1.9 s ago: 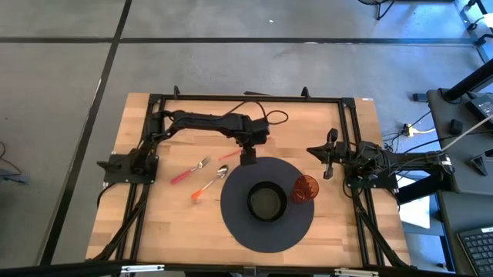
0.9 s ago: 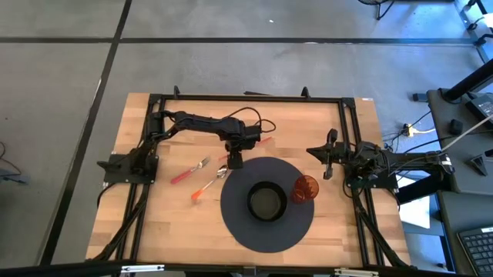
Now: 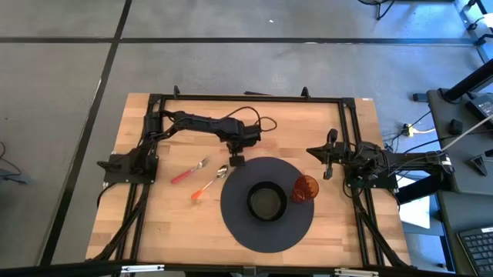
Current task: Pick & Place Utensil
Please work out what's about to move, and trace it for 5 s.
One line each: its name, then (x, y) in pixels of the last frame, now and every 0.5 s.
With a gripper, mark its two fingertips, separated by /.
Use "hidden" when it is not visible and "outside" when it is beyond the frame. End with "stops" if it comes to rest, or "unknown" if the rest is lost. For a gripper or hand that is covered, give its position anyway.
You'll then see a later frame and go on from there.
pink straw: (247, 148) (260, 129) (287, 135) (294, 147) (300, 146) (301, 145) (303, 145) stops
robot's left gripper: (237, 148)/(237, 148) (245, 132)/(245, 132) (264, 139)/(264, 139) (276, 148)/(276, 149) (284, 146)/(284, 146) stops
robot's right gripper: (307, 150)/(307, 150) (306, 151)/(306, 150) (308, 155)/(308, 152) (324, 159)/(321, 144) (321, 153)/(320, 138) (306, 148)/(306, 136) (317, 147)/(317, 144) (319, 154)/(319, 151) (327, 157)/(324, 145) (324, 151)/(323, 142) (319, 146)/(319, 145)

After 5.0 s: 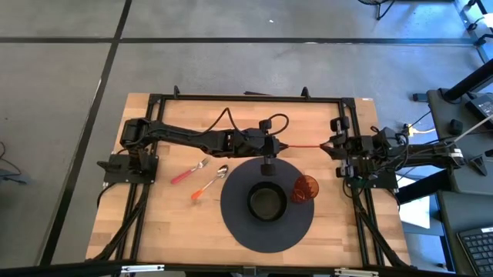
pink straw: (306, 146) (303, 149) (300, 153) (298, 154) (294, 157) (282, 165) (290, 168) (299, 182) (301, 189) (297, 188) (296, 188)
robot's left gripper: (288, 145)/(288, 145) (277, 139)/(278, 143) (236, 145)/(237, 147) (210, 143)/(210, 143) (196, 133)/(196, 133) stops
robot's right gripper: (319, 146)/(319, 145) (318, 146)/(318, 146) (317, 147)/(317, 146) (316, 147)/(316, 147) (310, 149)/(310, 148) (283, 162)/(283, 162) (284, 162)/(284, 162) (299, 184)/(299, 184) (295, 189)/(295, 188) (293, 181)/(293, 180) (289, 184)/(289, 184)

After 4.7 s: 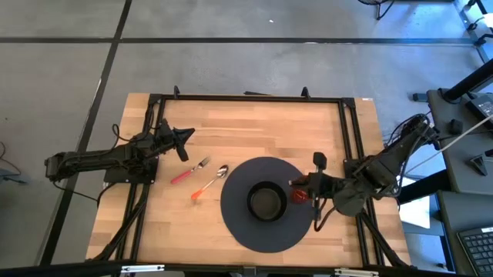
robot's left gripper: (195, 129)/(195, 129) (195, 130)/(195, 130) (195, 130)/(195, 131) (195, 130)/(195, 130) (195, 131)/(195, 131) (195, 131)/(195, 131) (195, 131)/(195, 131) (195, 132)/(195, 132) (196, 136)/(196, 136) (184, 144)/(185, 145) (185, 161)/(187, 165)
robot's right gripper: (289, 183)/(289, 183) (289, 185)/(289, 185) (288, 187)/(288, 186) (288, 189)/(289, 181) (323, 156)/(323, 147) (340, 156)/(340, 156) (348, 140)/(348, 140) (329, 151)/(329, 151) (327, 165)/(327, 165) stops

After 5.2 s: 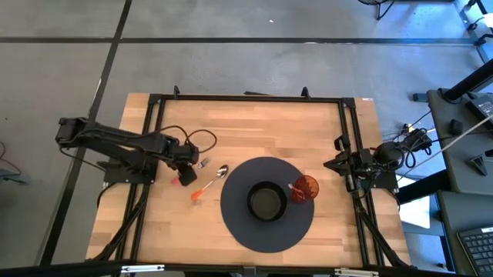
pink-handled fork: (190, 171) (190, 171) (190, 171) (191, 171) (195, 170) (204, 170) (223, 176) (242, 181) (256, 186) stops
robot's left gripper: (187, 165)/(190, 172) (189, 169)/(192, 176) (189, 168)/(193, 175) (191, 172)/(191, 173) (197, 169)/(198, 171) (205, 170)/(205, 172) (230, 172)/(230, 174) (253, 185)/(251, 186) (259, 184)/(258, 185) stops

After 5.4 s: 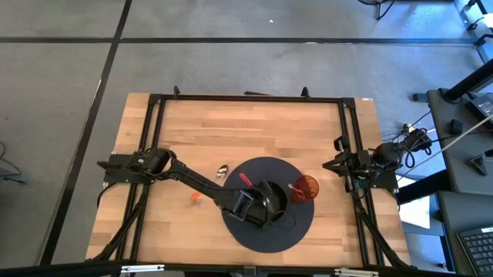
robot's left gripper: (258, 189)/(255, 191) (259, 187)/(257, 189) (234, 156)/(234, 157) (217, 163)/(217, 163) (203, 154)/(203, 154) (199, 157)/(199, 158) (201, 163)/(201, 163) (206, 174)/(207, 175) (213, 180)/(216, 187) (211, 179)/(214, 185) (211, 180)/(212, 180)

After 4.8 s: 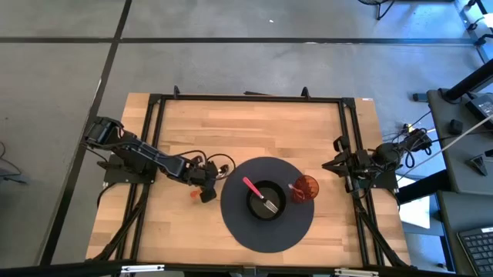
orange-handled spoon: (210, 181) (210, 180) (214, 178) (219, 179) (223, 181) (228, 181) (228, 182) (223, 177) (217, 173) (240, 190) (246, 199)
robot's left gripper: (211, 179)/(212, 181) (213, 178)/(213, 178) (218, 175)/(218, 176) (221, 180)/(221, 180) (227, 181)/(227, 181) (229, 181)/(229, 181) (229, 180)/(229, 181) (218, 171)/(218, 171) (217, 170)/(217, 170) (240, 189)/(240, 189) (250, 196)/(250, 196)

